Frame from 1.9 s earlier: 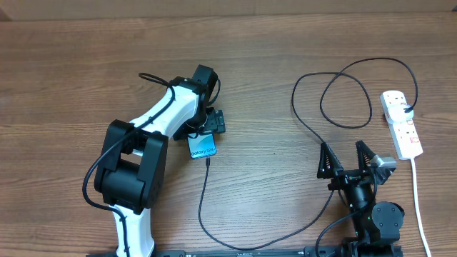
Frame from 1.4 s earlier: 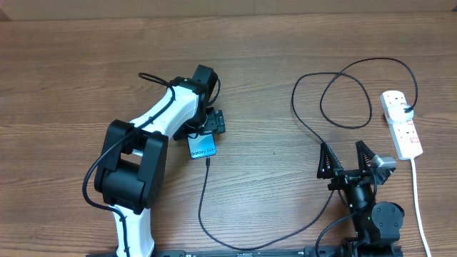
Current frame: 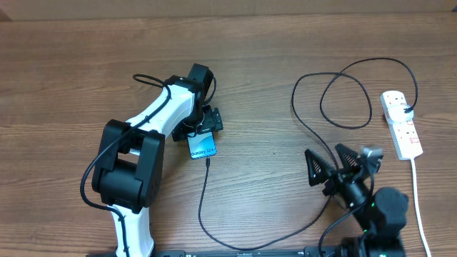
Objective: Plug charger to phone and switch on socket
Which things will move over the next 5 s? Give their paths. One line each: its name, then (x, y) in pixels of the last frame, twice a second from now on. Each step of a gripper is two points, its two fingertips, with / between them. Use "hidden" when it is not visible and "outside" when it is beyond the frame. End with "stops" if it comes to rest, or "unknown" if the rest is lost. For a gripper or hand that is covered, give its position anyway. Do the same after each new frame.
Galaxy smartphone: (200, 133) (200, 133) (204, 132) (207, 131) (209, 132) (210, 132) (210, 132) (208, 132) (206, 132) (210, 135) (221, 141)
robot's left gripper: (186, 138)/(215, 130) (188, 136)/(210, 130) (189, 137)/(210, 131) (193, 141)/(221, 132) (193, 129)/(222, 119) (195, 135)/(225, 128) (194, 135)/(225, 131) (193, 136)/(220, 134) (192, 132)/(218, 129) (195, 134)/(214, 131) (208, 142)/(226, 139)
robot's right gripper: (309, 150)/(337, 144) (302, 115)/(328, 108) (290, 129)/(309, 134) (268, 145)/(287, 154) (269, 144)/(290, 153) (270, 147)/(292, 157) (270, 151)/(293, 162) (257, 157)/(280, 165) (242, 156)/(265, 159) (241, 157)/(264, 161) (223, 150)/(242, 155)

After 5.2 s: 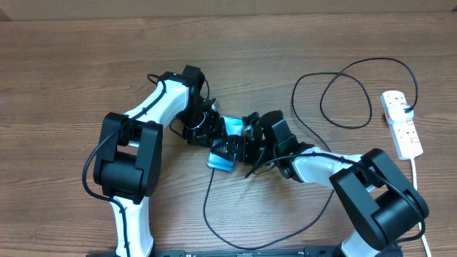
Galaxy smartphone: (226, 143) (226, 139) (229, 136) (228, 134) (222, 131) stops
robot's left gripper: (211, 145)/(227, 142) (214, 141)/(235, 136) (216, 135)/(242, 130) (211, 132)/(229, 118) (210, 127)/(224, 111) (199, 125)/(218, 114) (204, 122)/(220, 118) (202, 124)/(213, 122) (200, 125)/(209, 124) (197, 126)/(206, 125) (197, 131)/(205, 130)
robot's right gripper: (214, 151)/(232, 155) (212, 151)/(228, 155) (225, 141)/(237, 146) (225, 142)/(236, 146) (230, 139)/(233, 140) (226, 138)/(239, 143) (221, 133)/(236, 142) stops

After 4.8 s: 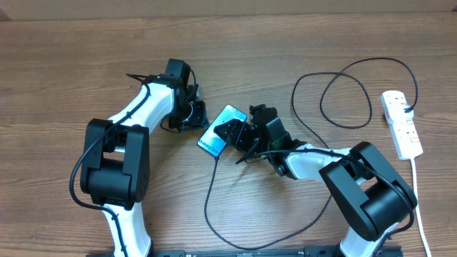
Galaxy smartphone: (222, 131) (222, 131) (220, 129) (215, 126) (214, 127) (214, 127) (215, 136) (222, 134) (229, 131) (236, 128) (238, 115)
black charger cable plug: (217, 156) (217, 156) (217, 156) (218, 155) (218, 155) (218, 155) (225, 153) (227, 153) (228, 153) stops
robot's left gripper: (197, 129)/(205, 127) (196, 133)/(205, 132) (196, 134)/(205, 133) (196, 135)/(204, 134) (181, 113)/(209, 113) (205, 118)/(230, 125) (207, 129)/(227, 133) (217, 133)/(234, 126) (226, 137)/(244, 129) (226, 134)/(248, 126) (238, 115)/(246, 107)
robot's right gripper: (218, 131)/(232, 141) (217, 131)/(232, 141) (215, 130)/(230, 139) (217, 131)/(226, 136) (233, 134)/(250, 146) (231, 142)/(247, 151) (231, 141)/(248, 149) (225, 142)/(243, 149) (221, 138)/(237, 142) (233, 139)/(233, 139) (239, 125)/(239, 125)

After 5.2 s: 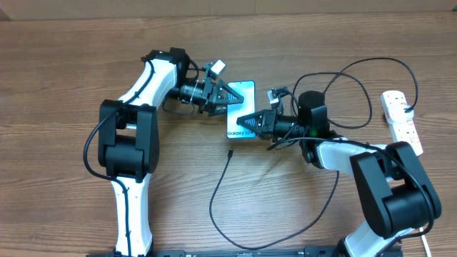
Galaxy smartphone: (241, 109) (233, 110) (230, 109) (228, 110) (226, 110) (226, 111) (226, 110) (232, 107) (233, 106) (223, 104) (207, 104)
robot's left gripper: (239, 106)/(243, 99) (240, 102)/(242, 97) (240, 101)/(241, 98) (239, 101)/(240, 98) (239, 101)/(240, 98) (239, 102)/(240, 99) (240, 103)/(241, 99) (244, 104)/(245, 100) (244, 103)/(244, 101) (237, 98)/(237, 98) (216, 101)/(216, 101)
robot's right gripper: (239, 122)/(239, 122) (230, 124)/(230, 124) (228, 123)/(228, 123) (223, 124)/(223, 124) (222, 124)/(222, 124) (222, 123)/(222, 123) (223, 122)/(223, 122) (229, 120)/(229, 120) (229, 119)/(230, 120) (234, 110)/(243, 126) (243, 143)/(265, 159)

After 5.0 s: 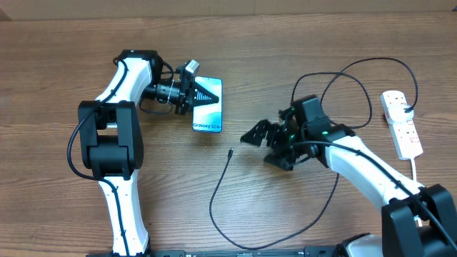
Galaxy smartphone: (207, 104) (201, 109) (197, 111) (193, 113) (191, 115) (200, 117) (198, 113) (184, 106) (178, 103) (171, 120) (172, 123)
robot's left gripper: (216, 101)/(216, 101) (207, 105)/(207, 105) (201, 112)/(201, 112) (201, 113)/(201, 113) (201, 114)/(201, 113) (210, 116)/(210, 116) (210, 112)/(210, 112) (196, 105)/(196, 104) (182, 90)/(182, 90) (180, 116)/(180, 115) (180, 116)/(180, 116)
robot's right gripper: (243, 143)/(265, 159) (219, 168)/(248, 171) (219, 170)/(249, 172) (219, 170)/(249, 172) (219, 169)/(249, 172) (219, 170)/(249, 172) (216, 163)/(245, 165) (208, 164)/(236, 165) (229, 152)/(239, 154) (236, 148)/(246, 151) (228, 157)/(237, 159)

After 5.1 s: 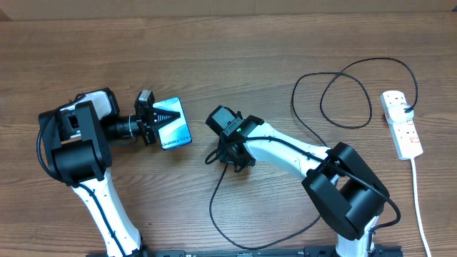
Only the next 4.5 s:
Galaxy smartphone: (172, 124) (172, 124) (172, 122) (169, 117) (164, 110) (167, 110) stops
black charger cable plug: (231, 153) (232, 154) (230, 153) (217, 166) (199, 166) (191, 158) (185, 151) (183, 151) stops
robot's left gripper: (180, 116)/(180, 116) (180, 117)/(180, 117) (180, 117)/(180, 117) (178, 112)/(178, 112) (172, 100)/(172, 100) (181, 102)/(181, 102) stops
robot's right gripper: (228, 156)/(236, 158) (234, 156)/(234, 156) (232, 157)/(232, 157) (221, 171)/(221, 171) (200, 169)/(200, 169) (189, 162)/(189, 162) (187, 157)/(187, 157) (186, 153)/(186, 153) (186, 153)/(186, 153) (183, 156)/(183, 156)

